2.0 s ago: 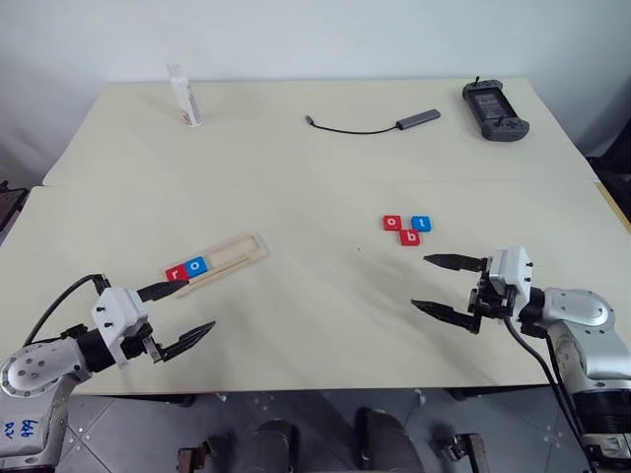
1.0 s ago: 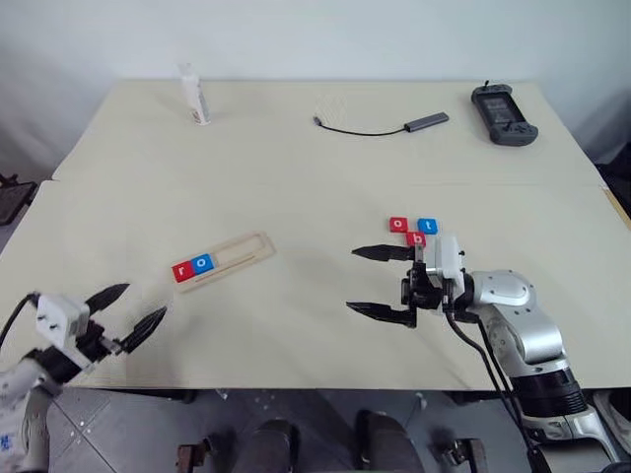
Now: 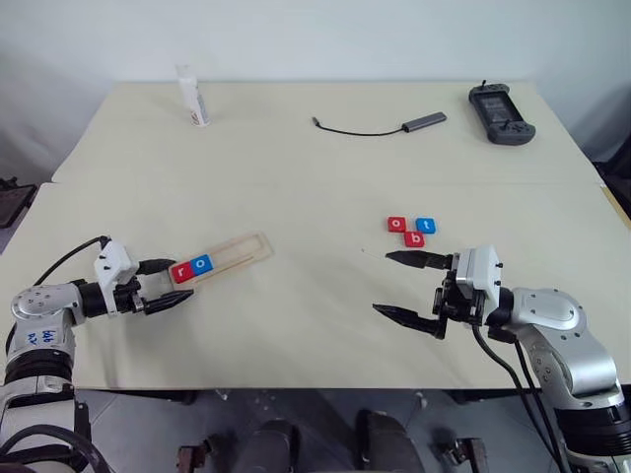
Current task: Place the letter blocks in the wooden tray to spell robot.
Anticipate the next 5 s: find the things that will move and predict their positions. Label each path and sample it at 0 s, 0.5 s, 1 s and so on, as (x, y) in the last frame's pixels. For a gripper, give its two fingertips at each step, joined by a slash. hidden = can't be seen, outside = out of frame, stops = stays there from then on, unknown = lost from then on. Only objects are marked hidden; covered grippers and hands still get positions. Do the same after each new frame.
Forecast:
wooden tray: (221, 262) (278, 278) (337, 287) (333, 293) (330, 293) stops
red letter r block: (181, 272) (238, 281) (297, 279) (295, 284) (292, 285) stops
blue letter o block: (201, 264) (258, 277) (317, 280) (315, 286) (312, 287) stops
red letter b block: (414, 239) (419, 240) (415, 239) (416, 239) (412, 238) (412, 238) (409, 237) (411, 241) (422, 258) (433, 275) (442, 286)
left gripper: (176, 262)/(194, 292) (236, 268)/(244, 303) (297, 265)/(298, 304) (273, 272)/(276, 313) (239, 273)/(248, 316) (236, 266)/(251, 309) (239, 269)/(256, 312) (243, 271)/(260, 312) (253, 270)/(268, 312) (262, 269)/(276, 312) (268, 269)/(280, 313)
right gripper: (385, 255)/(372, 305) (398, 256)/(385, 305) (442, 284)/(423, 330) (488, 295)/(458, 333) (507, 267)/(469, 293) (452, 211)/(418, 229) (428, 219)/(399, 235) (419, 229)/(397, 242) (434, 246)/(410, 257) (449, 263)/(423, 272) (474, 257)/(443, 273)

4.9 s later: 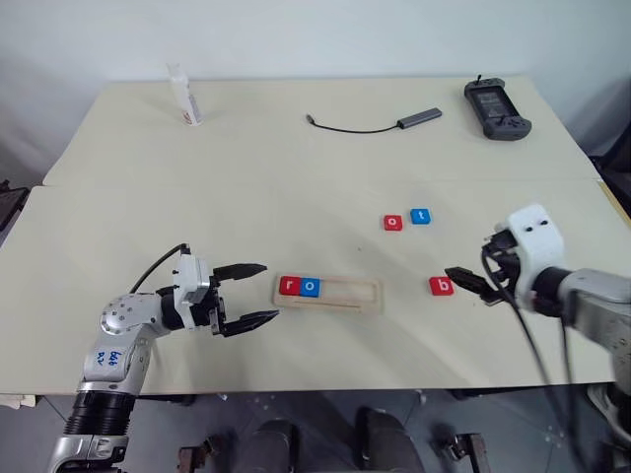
red letter b block: (442, 286) (442, 285) (436, 281) (368, 272) (336, 283) (333, 289) stops
left gripper: (267, 268)/(279, 311) (273, 272)/(284, 320) (274, 274)/(285, 324) (270, 274)/(282, 321) (266, 277)/(280, 322) (261, 274)/(277, 319) (255, 272)/(272, 315) (243, 261)/(264, 301) (239, 254)/(262, 293) (241, 251)/(265, 290) (246, 251)/(269, 291)
right gripper: (480, 255)/(445, 270) (450, 264)/(437, 284) (427, 268)/(427, 289) (358, 262)/(358, 283) (329, 270)/(324, 293) (345, 260)/(334, 298) (429, 241)/(406, 275) (466, 224)/(434, 251) (457, 210)/(423, 231) (425, 207)/(391, 226) (408, 216)/(379, 233)

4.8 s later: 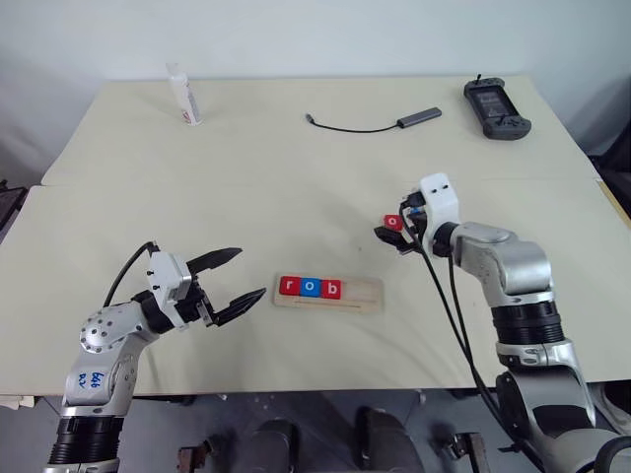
red letter o block: (393, 223) (401, 232) (408, 241) (422, 264) (426, 276) (414, 284) (378, 285) (355, 288) (354, 290) (347, 290) (342, 290)
left gripper: (243, 249)/(266, 289) (251, 253)/(272, 294) (259, 256)/(279, 299) (269, 263)/(285, 306) (272, 267)/(286, 311) (273, 271)/(286, 317) (270, 277)/(283, 325) (268, 277)/(282, 325) (265, 275)/(280, 321) (262, 275)/(278, 321) (259, 275)/(275, 321)
right gripper: (405, 212)/(374, 230) (412, 223)/(387, 239) (419, 234)/(400, 248) (430, 254)/(415, 274) (427, 261)/(419, 294) (410, 268)/(407, 304) (372, 272)/(371, 299) (348, 274)/(346, 299) (369, 276)/(366, 300) (375, 285)/(372, 296) (363, 289)/(362, 293)

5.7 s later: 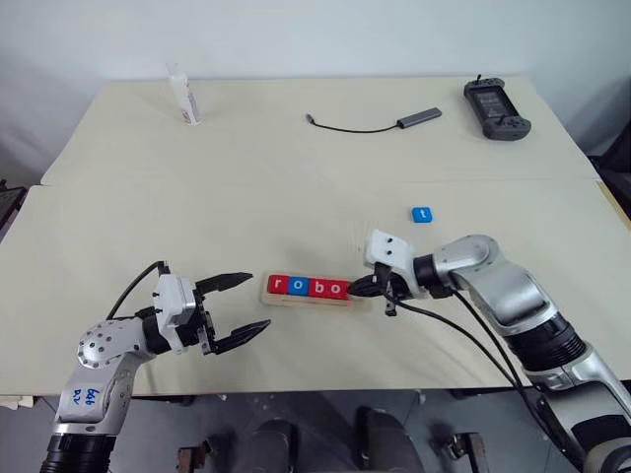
blue letter t block: (422, 215) (423, 215) (425, 216) (420, 215) (419, 214) (428, 223) (431, 260) (425, 289) (422, 289) (392, 285) (363, 281)
left gripper: (253, 275)/(271, 320) (253, 272)/(270, 316) (250, 268)/(267, 311) (252, 263)/(269, 306) (252, 264)/(271, 307) (262, 265)/(279, 309) (278, 266)/(291, 311) (277, 262)/(289, 308) (272, 262)/(284, 309) (269, 264)/(282, 311) (265, 266)/(280, 313)
right gripper: (348, 288)/(347, 292) (404, 280)/(388, 295) (479, 271)/(446, 299) (460, 227)/(427, 247) (435, 207)/(409, 220) (437, 217)/(417, 229) (442, 255)/(422, 266) (439, 272)/(405, 285) (435, 274)/(428, 313) (398, 272)/(394, 303) (361, 270)/(360, 293)

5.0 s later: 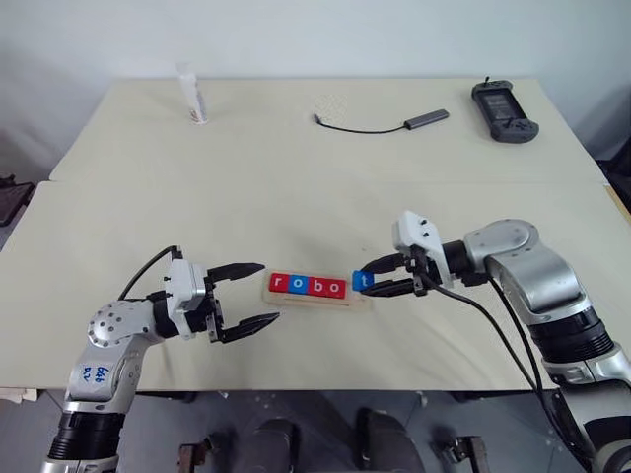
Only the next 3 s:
blue letter t block: (363, 281) (358, 285) (355, 288) stops
left gripper: (265, 266)/(280, 313) (262, 268)/(278, 315) (260, 269)/(276, 315) (260, 268)/(276, 314) (260, 267)/(276, 314) (243, 269)/(257, 315) (221, 268)/(236, 311)
right gripper: (361, 270)/(360, 293) (364, 269)/(361, 290) (371, 265)/(367, 285) (369, 269)/(367, 279) (366, 278)/(365, 283) (409, 272)/(403, 300) (450, 259)/(438, 307)

